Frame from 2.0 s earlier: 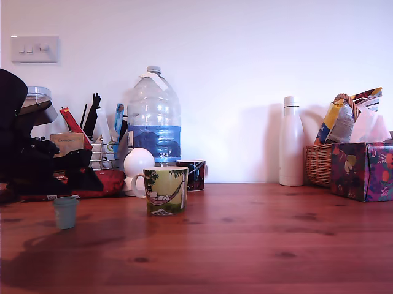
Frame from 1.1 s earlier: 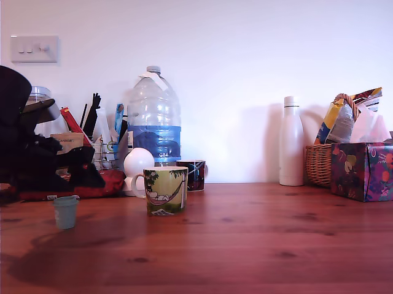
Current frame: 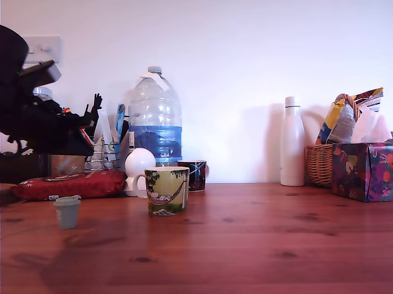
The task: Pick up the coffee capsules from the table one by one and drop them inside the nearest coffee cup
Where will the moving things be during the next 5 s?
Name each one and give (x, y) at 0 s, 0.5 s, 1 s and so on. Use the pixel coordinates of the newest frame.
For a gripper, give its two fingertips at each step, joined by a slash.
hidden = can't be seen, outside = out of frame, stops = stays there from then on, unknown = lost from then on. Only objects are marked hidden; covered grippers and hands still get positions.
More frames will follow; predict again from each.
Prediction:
small grey-green coffee capsule: (65, 214) (65, 214) (65, 214) (65, 214) (65, 214) (65, 214) (65, 214) (65, 214) (65, 214) (71, 208) (79, 163)
round grey-green capsule lid: (66, 200) (66, 200) (66, 200) (66, 200) (66, 200) (66, 200) (66, 200) hidden (66, 200) (146, 235) (187, 253)
black robot gripper: (92, 154)/(94, 150) (51, 156)/(53, 153) (28, 179)/(22, 172) (30, 186)/(25, 178) (41, 188)/(32, 179) (56, 194)/(46, 184) (71, 202)/(60, 191) (92, 212)/(76, 199) (88, 214)/(77, 205) (90, 209)/(83, 203) (97, 165)/(92, 161)

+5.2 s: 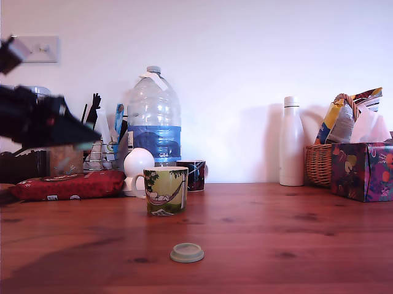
small grey-green coffee capsule: (83, 135) (104, 133) (125, 131) (146, 129) (162, 139) (168, 144) (167, 144) hidden hidden hidden hidden
black robot gripper: (101, 137)/(96, 134) (119, 136)/(117, 134) (137, 136)/(139, 133) (155, 135)/(160, 132) (166, 146)/(174, 143) (170, 151)/(179, 148) (166, 152)/(181, 148) (162, 153)/(183, 148) (149, 151)/(165, 147) (110, 149)/(121, 145) (71, 146)/(77, 142)

